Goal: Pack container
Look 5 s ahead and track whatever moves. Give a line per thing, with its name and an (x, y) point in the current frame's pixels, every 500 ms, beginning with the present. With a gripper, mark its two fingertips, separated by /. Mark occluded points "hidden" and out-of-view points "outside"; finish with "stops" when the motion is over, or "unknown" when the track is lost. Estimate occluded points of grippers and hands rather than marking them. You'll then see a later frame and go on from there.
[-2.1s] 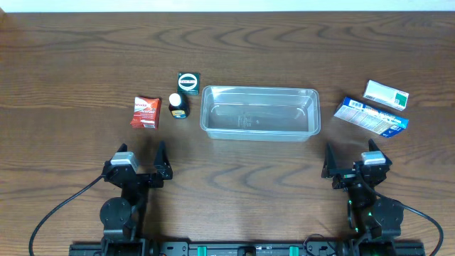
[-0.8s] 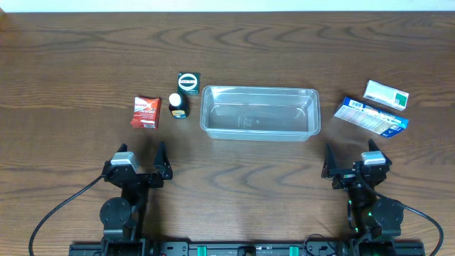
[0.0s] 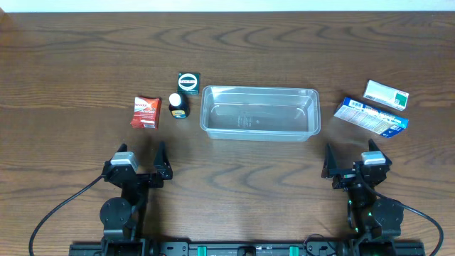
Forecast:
robot's right gripper: (328, 145)/(367, 141) (327, 145)/(366, 140) (326, 145)/(363, 141) (323, 146)/(360, 141) (322, 137)/(359, 131) (315, 116)/(350, 109) (306, 109)/(337, 103) (355, 100)/(378, 131) (372, 95)/(383, 129) (365, 98)/(375, 125) (366, 107)/(374, 116)

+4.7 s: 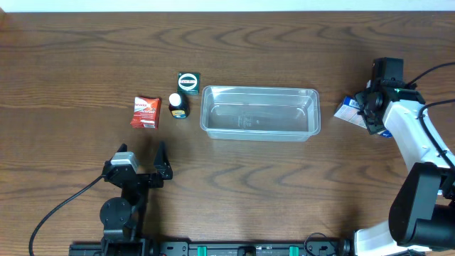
blue fever patch box: (371, 117) (369, 118) (367, 116) (344, 97) (317, 85) (290, 90) (278, 90) (294, 85) (304, 91) (289, 88) (281, 87)
robot's right gripper: (366, 101)/(375, 122) (366, 111)/(372, 117) (366, 117)/(367, 118) (367, 87)/(367, 87) (307, 91)/(307, 91) (283, 100)/(283, 100) (280, 100)/(280, 100) (303, 88)/(303, 88) (300, 97)/(300, 97) (281, 97)/(281, 97) (277, 96)/(277, 96)

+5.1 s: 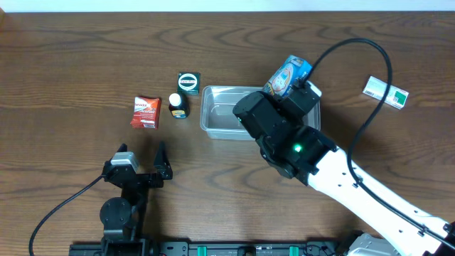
blue fever patch box: (280, 87) (281, 97) (283, 107) (283, 112) (281, 115) (278, 116) (275, 119) (273, 124) stops
robot's right gripper: (275, 97)/(275, 97) (276, 103)/(276, 103) (281, 109)/(281, 109) (281, 116)/(281, 116) (280, 118)/(280, 118) (277, 111)/(278, 115) (273, 110)/(274, 113) (264, 101)/(276, 111) (266, 121)/(284, 119) (271, 126)/(271, 126) (264, 113)/(264, 113)

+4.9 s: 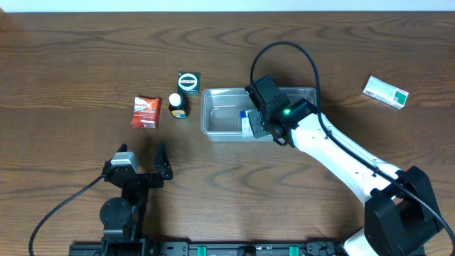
small white and green box: (386, 92) (386, 92) hidden hidden hidden (386, 92) (386, 92) (386, 92) (386, 92) (383, 95) (378, 98)
robot's right gripper: (264, 118)/(264, 118) (271, 99)/(271, 99) (278, 98)/(280, 98) (320, 86)/(345, 87) (377, 74)/(404, 88) (375, 72)/(398, 85) (381, 66)/(406, 78) (383, 67)/(416, 64) (370, 84)/(397, 79) (366, 93)/(390, 89) (369, 94)/(382, 94)

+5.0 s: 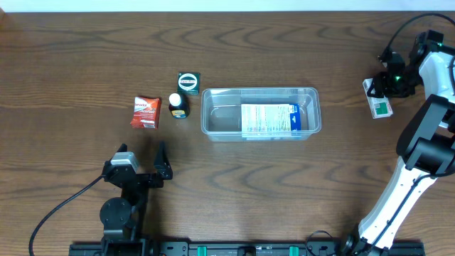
small white and green box: (378, 98) (374, 99) (370, 76) (309, 77) (264, 97) (247, 112) (247, 112) (247, 112) (247, 112) (245, 113) (239, 113)
robot's right gripper: (369, 94)/(382, 94) (370, 96)/(374, 97) (369, 72)/(374, 72) (299, 71)/(305, 66) (266, 97)/(272, 84) (262, 94)/(263, 92) (230, 105)/(230, 105) (241, 109)/(241, 109) (250, 112)/(250, 112) (259, 114)/(259, 114) (268, 114)/(268, 114)

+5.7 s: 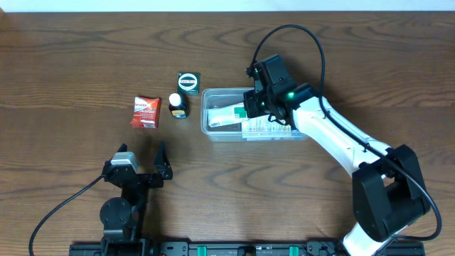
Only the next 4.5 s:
small white and green box: (230, 114) (230, 114) (230, 114) (228, 115) (228, 115) (226, 115) (229, 113) (236, 107) (261, 111) (272, 115)
robot's right gripper: (247, 103)/(250, 102) (237, 109)/(248, 106) (243, 110)/(254, 108) (239, 115)/(248, 115) (236, 115)/(247, 116) (241, 114)/(242, 114) (244, 113)/(245, 113) (254, 107)/(254, 107) (279, 110)/(279, 110) (288, 110)/(298, 110)

